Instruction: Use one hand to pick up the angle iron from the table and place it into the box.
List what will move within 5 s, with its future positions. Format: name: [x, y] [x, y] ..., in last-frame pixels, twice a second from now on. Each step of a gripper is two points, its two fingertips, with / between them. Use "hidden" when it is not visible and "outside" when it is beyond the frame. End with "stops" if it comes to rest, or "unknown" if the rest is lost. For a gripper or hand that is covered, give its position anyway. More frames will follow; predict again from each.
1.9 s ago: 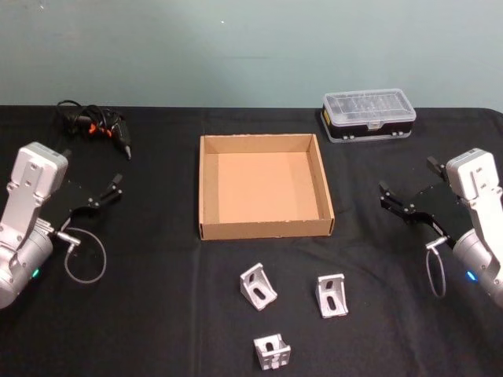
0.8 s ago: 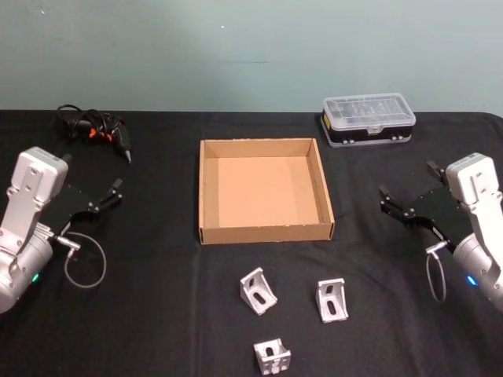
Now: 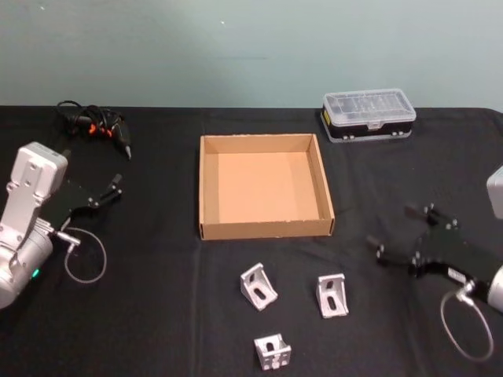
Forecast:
silver angle bracket: [332, 297] [332, 297] [332, 297] [332, 297] [332, 297] [332, 297] [331, 296] [331, 296] [328, 262] [313, 215] [300, 186]
robot's right gripper: [371, 243]/[408, 211] [338, 288]/[371, 254] [316, 287]/[356, 260] [311, 294]/[354, 274] [304, 285]/[348, 267] [303, 285]/[347, 267] [309, 282]/[340, 270] [315, 280]/[335, 272] [314, 254]/[334, 245] [298, 192]/[318, 184] [278, 160]/[296, 153]

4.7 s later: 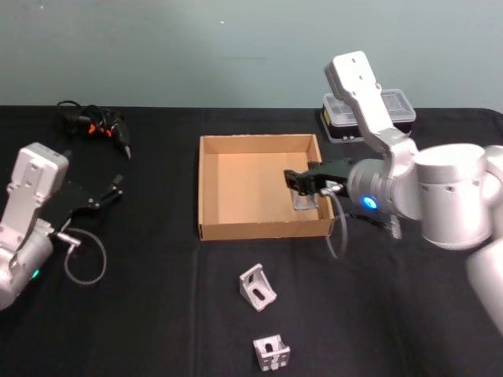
silver angle bracket: [303, 192] [299, 182] [294, 172] [291, 167] stops
robot's right gripper: [289, 175]/[308, 168] [271, 154]/[288, 147] [272, 152]/[289, 144] [278, 151]/[295, 143] [275, 152]/[298, 141] [268, 156]/[306, 139] [275, 162]/[314, 144] [279, 233]/[319, 208] [246, 281]/[284, 248] [232, 287]/[270, 255] [225, 284]/[264, 255]

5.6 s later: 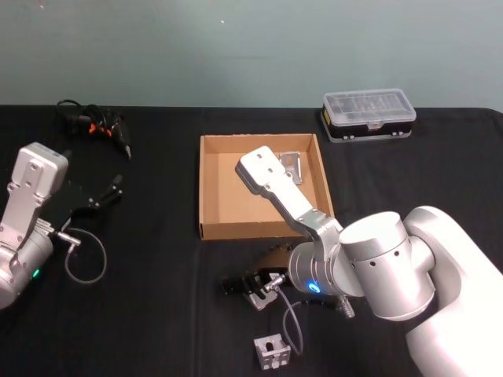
silver angle bracket: [258, 287] [258, 275] [258, 262] [260, 240] [259, 197] [254, 176] [253, 166] [254, 163] [253, 166] stops
robot's right gripper: [224, 284]/[263, 256] [232, 278]/[254, 262] [234, 274]/[252, 261] [239, 220]/[257, 208] [239, 173]/[257, 163] [234, 158]/[251, 148] [235, 151]/[251, 142] [233, 152]/[252, 141] [225, 157]/[260, 137] [224, 162]/[260, 139] [248, 195]/[284, 165]

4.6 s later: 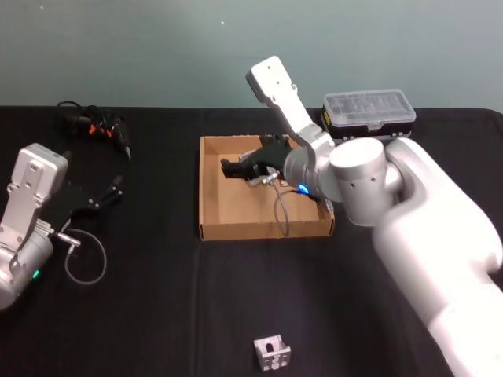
robot's right gripper: [226, 165]/[262, 142] [253, 204]/[290, 173] [266, 259]/[295, 219] [281, 311]/[289, 257] [289, 354]/[285, 293] [292, 372]/[283, 310] outside/[277, 317] [272, 374]/[266, 315] [274, 375]/[268, 317] [271, 366]/[267, 327] [272, 351]/[270, 339]

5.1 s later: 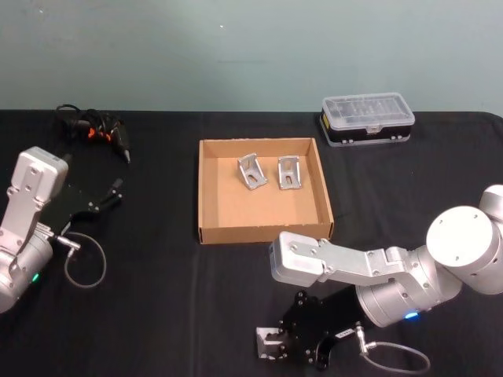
silver angle bracket: [271, 343] [265, 299] [259, 255] [248, 201] [268, 185] [269, 185] [264, 194] stops
robot's right gripper: [272, 348]/[271, 341] [268, 331]/[268, 326] [257, 259]/[258, 254] [244, 204]/[245, 200] [264, 186]/[266, 183] [263, 182]/[266, 179] [259, 187]/[268, 176] [253, 195]/[273, 170] [255, 177]/[285, 149] [298, 131]/[340, 116] [308, 131]/[350, 118]

